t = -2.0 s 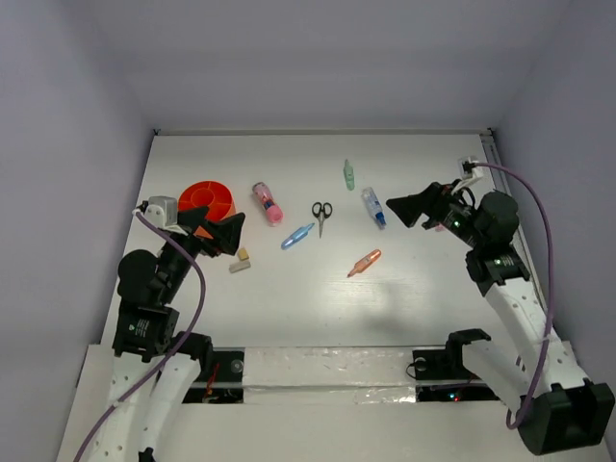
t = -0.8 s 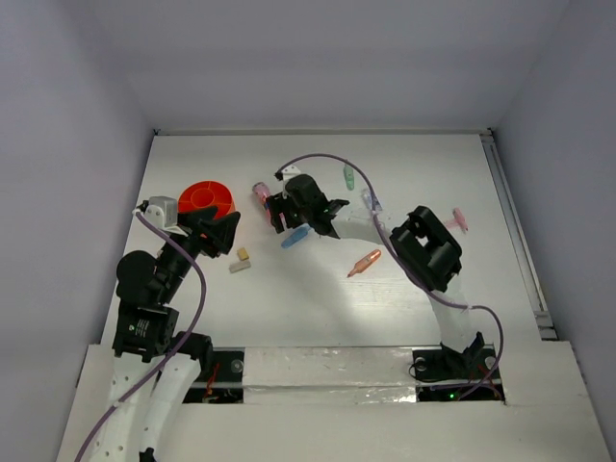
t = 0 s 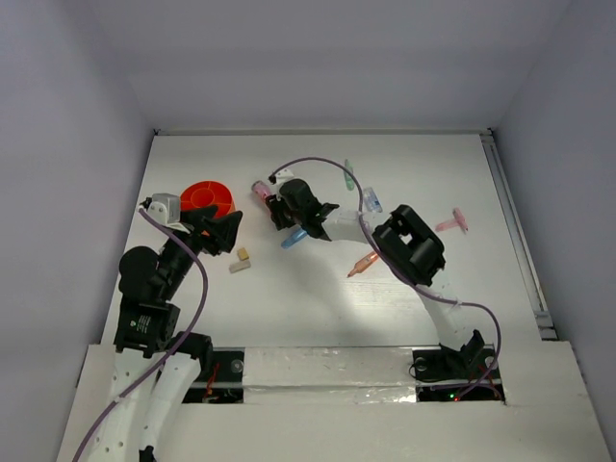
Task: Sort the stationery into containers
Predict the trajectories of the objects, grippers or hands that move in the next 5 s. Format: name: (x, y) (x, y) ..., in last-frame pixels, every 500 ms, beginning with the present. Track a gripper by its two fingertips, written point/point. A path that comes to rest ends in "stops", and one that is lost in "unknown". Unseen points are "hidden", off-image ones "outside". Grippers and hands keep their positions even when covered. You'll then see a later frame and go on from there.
pink-capped tube of pens: (269, 200) (273, 199) (250, 191) (220, 180) (211, 185) (215, 192) (210, 190) (210, 193) (211, 193) (207, 193) (213, 206)
robot's left gripper: (218, 205)/(240, 210) (218, 204)/(240, 209) (215, 205)/(237, 207) (198, 205)/(220, 203) stops
robot's right gripper: (274, 216)/(284, 211) (278, 209)/(288, 202) (277, 217)/(285, 208) (234, 186)/(242, 176) (221, 199)/(229, 190) (223, 198)/(231, 190) (217, 193)/(226, 185) (217, 201)/(226, 193) (217, 200)/(227, 193) (212, 197)/(222, 191) (211, 191)/(224, 183)

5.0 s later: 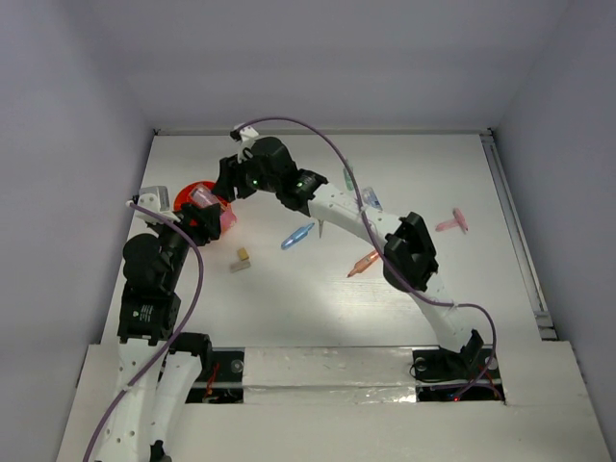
pink-capped tube of pens: (213, 206) (283, 250) (283, 250) (273, 262) (274, 259) (284, 257) (282, 244) (284, 228) (282, 222) (278, 239) (280, 244)
robot's left gripper: (195, 207)/(217, 204) (196, 207)/(218, 204) (204, 207)/(225, 204) (209, 207)/(229, 205) (211, 207)/(231, 206) (218, 207)/(238, 206) (257, 219)/(274, 219) (269, 219)/(282, 224) (266, 212)/(284, 221) (267, 214)/(288, 236) (292, 235)/(308, 251)
robot's right gripper: (211, 191)/(224, 183) (229, 204)/(239, 198) (292, 254)/(310, 239) (287, 270)/(301, 256) (284, 274)/(296, 263) (294, 266)/(302, 258) (295, 253)/(302, 243) (294, 230)/(300, 221) (292, 219)/(295, 212) (294, 231)/(294, 225) (296, 236)/(295, 231)

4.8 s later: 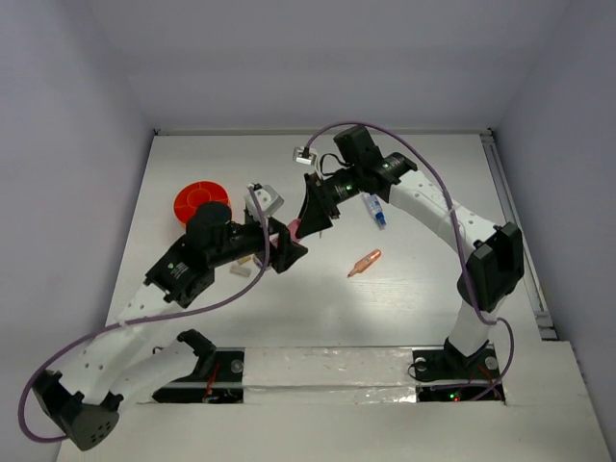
pink-capped tube of pens: (279, 243) (281, 245) hidden hidden hidden (181, 176) (185, 177) hidden hidden hidden hidden
robot's left gripper: (287, 228)/(307, 249) (296, 236)/(307, 246) (296, 226)/(308, 234) (250, 195)/(264, 194) (182, 174)/(195, 167) (167, 167)/(180, 160) (174, 174)/(187, 168) (176, 181)/(188, 174) (162, 185)/(192, 164) (159, 134)/(195, 113) (226, 198)/(254, 199)
robot's right gripper: (295, 235)/(294, 229) (297, 234)/(296, 228) (303, 222)/(306, 214) (347, 212)/(360, 196) (352, 245)/(363, 232) (350, 250)/(358, 234) (349, 255)/(355, 238) (349, 258)/(354, 240) (348, 256)/(354, 239) (351, 237)/(351, 236) (354, 216)/(373, 215)

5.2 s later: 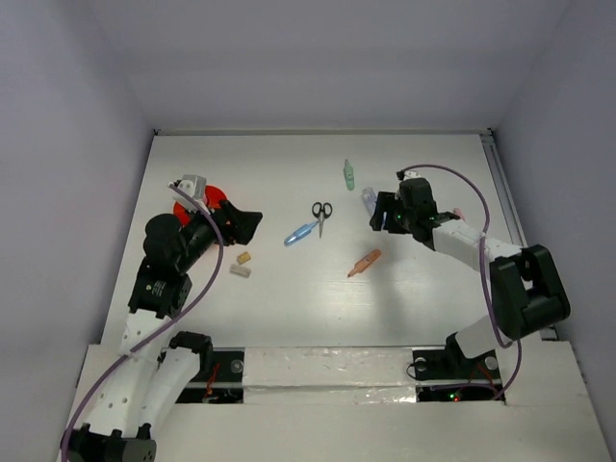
clear glue bottle with blue cap: (373, 208) (373, 208) (373, 208) (367, 210) (334, 226) (312, 265) (301, 277) (305, 277) (307, 277) (307, 277) hidden
robot's left gripper: (234, 210)/(260, 213) (244, 213)/(269, 222) (244, 214)/(270, 223) (249, 214)/(273, 222) (267, 214)/(288, 232) (306, 240)/(319, 272) (322, 268)/(329, 294) (316, 264)/(326, 286) (319, 272)/(324, 282) (321, 273)/(326, 284) (319, 264)/(324, 274)
robot's right gripper: (369, 222)/(388, 224) (372, 227)/(387, 228) (374, 221)/(381, 221) (377, 218)/(380, 218) (340, 240)/(343, 239) (329, 274)/(329, 272) (325, 280)/(325, 278) (327, 279)/(328, 277) (329, 280)/(330, 278) (329, 278)/(330, 276) (327, 269)/(329, 264)

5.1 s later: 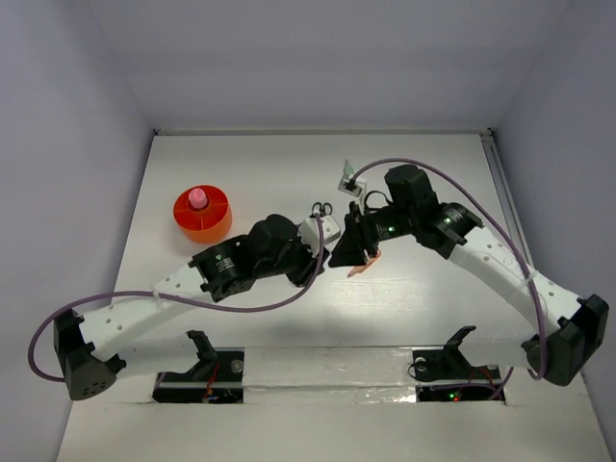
robot's left gripper: (316, 259)/(323, 268) (269, 205)/(280, 207) (211, 166)/(221, 162) (206, 162)/(216, 158) (205, 168)/(214, 164) (204, 176)/(213, 172) (197, 176)/(220, 164) (221, 135)/(242, 127) (282, 196)/(299, 196) (279, 219)/(295, 219) (276, 220)/(292, 221)
robot's right gripper: (328, 264)/(330, 256) (342, 257)/(346, 247) (335, 264)/(340, 255) (336, 261)/(339, 251) (336, 261)/(340, 251) (337, 257)/(342, 248) (336, 250)/(340, 246) (338, 213)/(344, 213) (331, 211)/(339, 211) (326, 205)/(332, 204) (322, 198)/(329, 196)

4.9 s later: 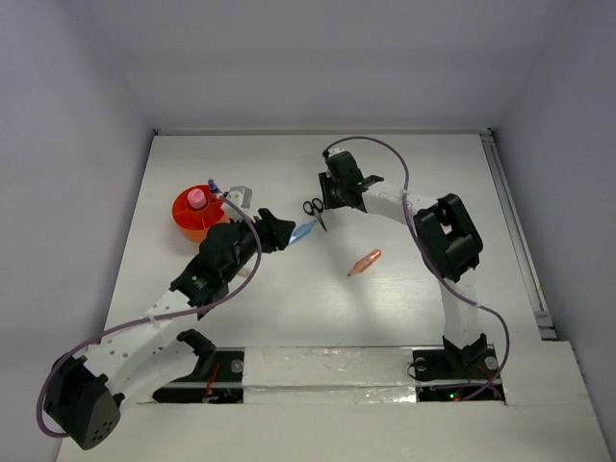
black-handled scissors: (316, 213) (316, 213) (320, 211) (324, 205) (318, 197) (313, 203) (312, 205) (290, 208) (219, 211) hidden hidden
robot's left gripper: (277, 221)/(292, 222) (276, 221)/(292, 222) (281, 223)/(294, 224) (292, 214)/(298, 214) (294, 199)/(307, 198) (302, 199)/(310, 198) (305, 194)/(308, 193) (282, 196)/(283, 196) (207, 201)/(209, 200) (212, 180)/(214, 179) (208, 174)/(210, 174)
robot's right gripper: (326, 202)/(333, 200) (318, 201)/(324, 199) (326, 200)/(326, 200) (330, 189)/(330, 189) (322, 184)/(322, 184) (315, 190)/(315, 190) (313, 192)/(313, 192) (304, 197)/(312, 193) (325, 220)/(335, 213) (333, 225)/(342, 218) (334, 224)/(343, 217)

